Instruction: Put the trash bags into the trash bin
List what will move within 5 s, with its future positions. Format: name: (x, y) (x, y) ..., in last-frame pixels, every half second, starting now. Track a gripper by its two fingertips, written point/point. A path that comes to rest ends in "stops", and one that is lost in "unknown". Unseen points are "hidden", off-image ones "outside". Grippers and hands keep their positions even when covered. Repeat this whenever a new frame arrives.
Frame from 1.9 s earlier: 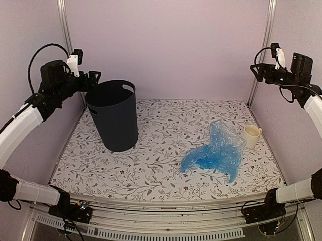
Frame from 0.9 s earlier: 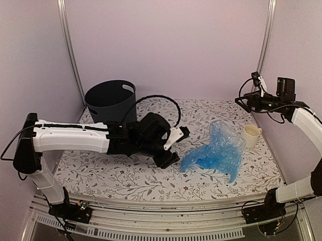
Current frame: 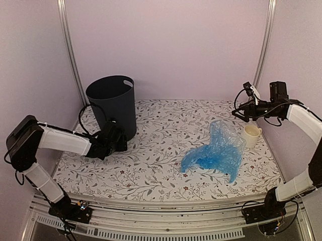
blue plastic trash bag: (218, 152) (218, 152) (209, 129) (206, 99) (195, 112) (198, 131) (196, 135) (196, 135) (196, 135) (191, 131) (187, 130)
robot's left gripper: (110, 141)/(124, 140) (126, 139)/(138, 139) (133, 140)/(145, 141) (135, 135)/(147, 138) (123, 134)/(135, 135) (132, 135)/(142, 136) (151, 137)/(159, 140) (152, 139)/(160, 142) (150, 140)/(158, 143) (150, 138)/(158, 139) (151, 134)/(160, 134)
robot's right gripper: (233, 113)/(240, 108) (224, 136)/(226, 131) (201, 103)/(201, 103) (213, 65)/(213, 65) (166, 129)/(167, 124) (174, 118)/(176, 107) (220, 125)/(224, 115) (208, 138)/(205, 122) (204, 144)/(201, 137) (193, 105)/(193, 105) (198, 106)/(198, 106)

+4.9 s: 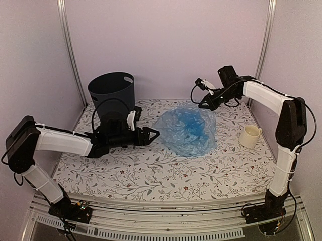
blue plastic trash bag: (188, 130) (186, 126) (187, 126) (188, 127) (193, 105) (198, 89) (196, 82) (183, 44) (186, 111) (189, 98) (195, 81)
robot's left gripper: (150, 133)/(159, 133) (153, 144)/(161, 141) (162, 141)/(168, 138) (166, 141)/(167, 140) (167, 108)/(167, 108) (170, 79)/(170, 79) (169, 56)/(169, 56) (163, 66)/(163, 66) (164, 86)/(164, 86) (160, 89)/(160, 89) (164, 49)/(164, 49)
robot's right gripper: (199, 106)/(199, 106) (198, 99)/(198, 99) (199, 98)/(200, 98) (201, 99)/(201, 99) (214, 96)/(214, 96) (220, 81)/(220, 81) (218, 52)/(218, 52) (219, 63)/(219, 63) (217, 82)/(217, 82) (216, 84)/(216, 84) (225, 40)/(225, 40)

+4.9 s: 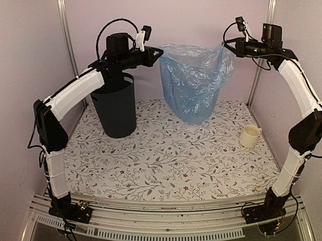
blue plastic trash bag: (194, 79) (198, 91) (201, 101) (196, 121) (205, 113) (210, 105) (216, 100) (219, 97) (219, 97) (216, 99) (213, 100)
robot's left gripper: (163, 52)/(163, 52) (171, 61)/(171, 61) (169, 89)/(169, 89) (173, 92)/(173, 92) (164, 68)/(173, 73) (136, 64)/(149, 68) (117, 80)/(129, 82) (114, 85)/(124, 86) (118, 89)/(126, 90) (122, 91)/(125, 91) (124, 92)/(127, 92)
robot's right gripper: (223, 44)/(223, 44) (229, 52)/(229, 52) (224, 79)/(224, 79) (220, 85)/(220, 85) (229, 57)/(229, 57) (227, 62)/(227, 62) (230, 52)/(230, 52) (233, 50)/(233, 50) (232, 53)/(233, 53) stops

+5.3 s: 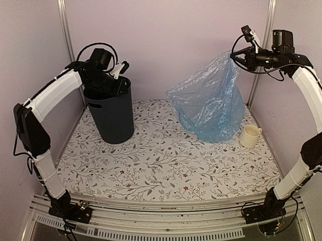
blue plastic trash bag: (212, 100) (212, 101) (217, 98) (228, 91) (235, 87) (240, 76) (241, 77) (240, 77) (238, 77) (229, 76) (213, 73)
dark gray trash bin: (111, 109) (116, 112) (136, 118) (165, 123) (170, 124) stops
robot's left gripper: (127, 93)/(128, 93) (130, 96)/(130, 96) (160, 107)/(160, 107) (185, 118)/(185, 118) (189, 113)/(194, 119) (182, 74)/(195, 79) (198, 95)/(208, 93) (203, 94)/(210, 91) (204, 85)/(205, 85) (205, 68)/(205, 68) (181, 25)/(181, 25)
robot's right gripper: (232, 56)/(232, 56) (232, 57)/(232, 57) (239, 53)/(239, 53) (252, 45)/(252, 45) (255, 42)/(255, 42) (257, 29)/(257, 29) (256, 28)/(256, 28) (256, 26)/(257, 26) (252, 29)/(253, 29) (244, 19)/(244, 19) (239, 10)/(239, 10)

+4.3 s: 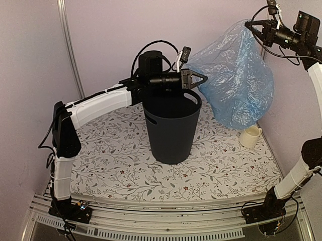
blue plastic trash bag: (235, 77) (219, 74) (204, 71) (190, 68) (179, 67) (168, 68) (162, 70) (163, 74) (166, 77) stops
robot's left gripper: (206, 79)/(206, 79) (193, 39)/(193, 39) (170, 36)/(170, 36) (145, 35)/(145, 35) (135, 41)/(135, 41) (117, 49)/(117, 49) (116, 50)/(116, 50) (120, 54)/(120, 54) (122, 60)/(122, 60) (120, 56)/(120, 56) (121, 62)/(121, 62)
robot's right gripper: (246, 24)/(247, 24) (245, 9)/(245, 9) (230, 15)/(230, 15) (216, 16)/(216, 16) (204, 16)/(204, 16) (190, 24)/(190, 23) (184, 28)/(184, 27) (179, 37)/(180, 35) (219, 51)/(214, 44) (227, 68)/(227, 63) (220, 78)/(221, 76)

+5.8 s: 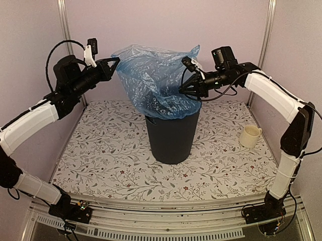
blue plastic trash bag: (159, 82) (159, 84) (159, 85) (160, 84) (164, 86) (168, 89) (171, 91) (172, 92) (172, 93) (174, 92) (175, 93)
robot's left gripper: (118, 59)/(118, 59) (118, 63)/(118, 63) (120, 63)/(120, 63) (121, 60)/(121, 60) (128, 65)/(128, 65) (139, 69)/(139, 69) (155, 66)/(155, 66) (163, 57)/(163, 57) (156, 72)/(156, 72) (152, 75)/(152, 75) (154, 93)/(154, 93)
robot's right gripper: (180, 91)/(181, 89) (184, 91)/(185, 88) (194, 95)/(193, 91) (185, 101)/(185, 101) (179, 101)/(179, 101) (185, 101)/(185, 97) (187, 109)/(185, 103) (179, 105)/(179, 103) (188, 109)/(187, 100) (219, 79)/(222, 73) (214, 80)/(217, 75)

